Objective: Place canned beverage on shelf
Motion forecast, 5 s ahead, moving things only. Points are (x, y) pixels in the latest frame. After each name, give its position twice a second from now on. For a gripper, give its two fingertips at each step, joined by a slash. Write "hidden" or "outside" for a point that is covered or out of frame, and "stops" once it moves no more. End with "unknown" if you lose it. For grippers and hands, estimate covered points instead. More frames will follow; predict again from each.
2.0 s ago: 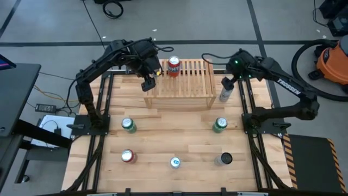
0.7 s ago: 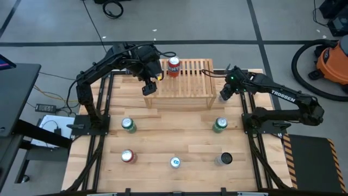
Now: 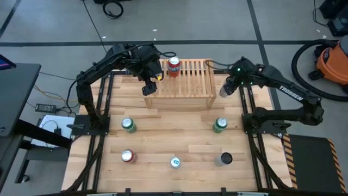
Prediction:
silver can with black lid: (226, 88) (226, 68) (213, 67) (199, 66) (191, 66) stops
robot's right gripper: (226, 85)/(234, 80) (226, 65)/(234, 60) (205, 62)/(212, 56) (194, 63)/(199, 57) (189, 65)/(194, 58) (189, 65)/(195, 57) (189, 64)/(195, 56) (189, 64)/(195, 56) (189, 65)/(195, 56) (191, 63)/(197, 52) (204, 64)/(212, 54)

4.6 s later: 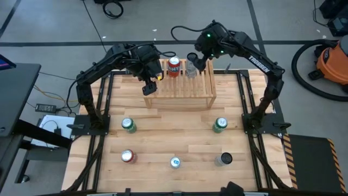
green soda can: (220, 125) (220, 125) (220, 125) (220, 125) (220, 125) (220, 125) (219, 125) (219, 125) (219, 122) (218, 116) (216, 103)
robot's left gripper: (154, 78)/(157, 89) (155, 80)/(157, 92) (156, 88)/(159, 99) (154, 87)/(156, 99) (154, 92)/(155, 104) (154, 95)/(155, 107) (154, 95)/(155, 108) (154, 95)/(154, 108) (154, 95)/(155, 108) (154, 95)/(154, 108) (153, 86)/(154, 98)
robot's right gripper: (192, 62)/(199, 51) (208, 67)/(216, 57) (209, 79)/(216, 69) (221, 97)/(229, 87) (223, 114)/(231, 105) (219, 125)/(227, 117) (218, 130)/(225, 122) (217, 131)/(224, 122) (217, 131)/(223, 123) (218, 125)/(224, 117) (219, 102)/(225, 94)

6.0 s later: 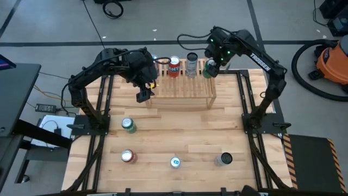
robot's right gripper: (209, 73)/(214, 65) (209, 72)/(215, 64) (207, 73)/(213, 65) (204, 70)/(210, 61) (202, 67)/(208, 58) (207, 61)/(214, 52) (209, 65)/(218, 58) (212, 71)/(220, 64) (211, 72)/(218, 64) (209, 72)/(215, 64) (207, 71)/(214, 63)

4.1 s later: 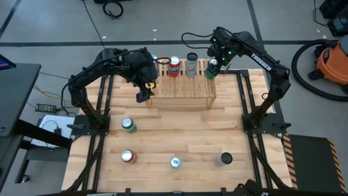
robot's left gripper: (152, 83)/(154, 95) (152, 83)/(154, 95) (152, 83)/(154, 95) (152, 83)/(154, 95) (152, 83)/(154, 95) (152, 82)/(154, 95) (141, 77)/(143, 90) (124, 92)/(126, 104) (128, 104)/(129, 115) (132, 114)/(132, 125) (135, 116)/(134, 127)
robot's right gripper: (210, 72)/(217, 64) (208, 71)/(214, 64) (207, 71)/(214, 63) (206, 71)/(212, 62) (205, 67)/(212, 57) (211, 67)/(218, 56) (223, 69)/(231, 58) (223, 82)/(229, 72) (220, 107)/(226, 98) (222, 129)/(226, 118) (218, 147)/(222, 134)

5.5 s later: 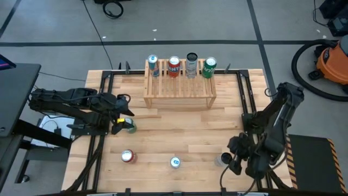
silver can with black lid: (223, 159) (223, 159) (223, 159) (223, 159) (222, 159) (214, 154) (194, 123) (193, 107) (193, 91) (193, 79) (193, 79)
robot's right gripper: (223, 161)/(228, 147) (225, 166)/(232, 153) (224, 167)/(231, 154) (219, 164)/(227, 152) (221, 163)/(227, 155) (211, 158)/(215, 149) (194, 127)/(197, 116) (195, 94)/(197, 85) (196, 87)/(197, 78) (195, 82)/(195, 72) (194, 84)/(194, 74)

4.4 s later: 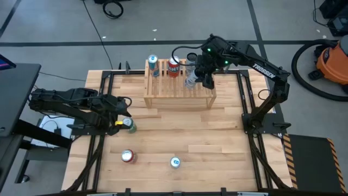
robot's left gripper: (131, 117)/(131, 128) (132, 115)/(131, 126) (132, 115)/(131, 126) (132, 115)/(131, 126) (132, 115)/(131, 126) (132, 115)/(131, 126) (132, 115)/(131, 126) (132, 115)/(131, 126) (132, 110)/(133, 121) (129, 110)/(130, 122) (127, 110)/(127, 122)
robot's right gripper: (195, 82)/(195, 72) (196, 85)/(196, 76) (192, 82)/(191, 73) (194, 84)/(193, 75) (194, 86)/(194, 77) (193, 86)/(192, 75) (193, 83)/(192, 71) (198, 77)/(198, 64) (201, 74)/(207, 63) (197, 88)/(206, 77) (193, 93)/(205, 86)

